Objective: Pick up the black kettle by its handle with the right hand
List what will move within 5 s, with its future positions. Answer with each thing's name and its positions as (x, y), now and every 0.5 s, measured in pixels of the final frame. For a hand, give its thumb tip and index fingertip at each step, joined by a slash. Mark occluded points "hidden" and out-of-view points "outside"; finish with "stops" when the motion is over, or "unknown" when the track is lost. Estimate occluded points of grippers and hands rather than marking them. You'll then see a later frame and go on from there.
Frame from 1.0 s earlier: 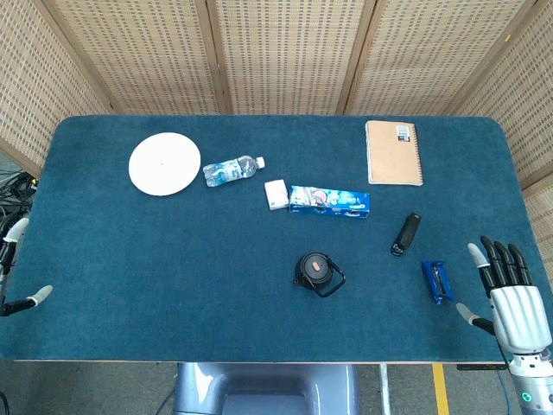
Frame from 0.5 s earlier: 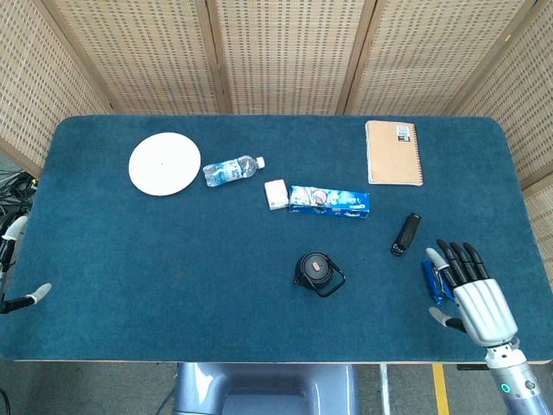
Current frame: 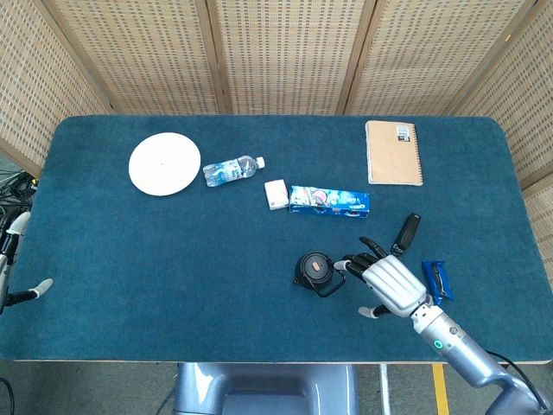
right robot hand: (360, 310)/(335, 265) (330, 308)/(312, 267) (326, 310)/(306, 278) (334, 312)/(317, 283) (338, 316)/(323, 289) (340, 319)/(326, 295) (337, 319)/(331, 303) (325, 312)/(331, 300) (317, 302)/(330, 290) (312, 296)/(333, 285) (312, 283)/(335, 275)

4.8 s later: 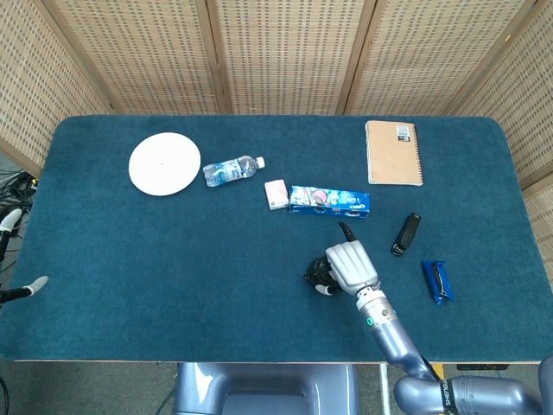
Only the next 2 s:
black kettle: (325, 273) (325, 268) (329, 260) (332, 255) (332, 253)
right robot hand: (316, 287)/(335, 278) (306, 277)/(334, 270) (311, 262)/(334, 266) (317, 253)/(334, 263) (316, 250)/(334, 261)

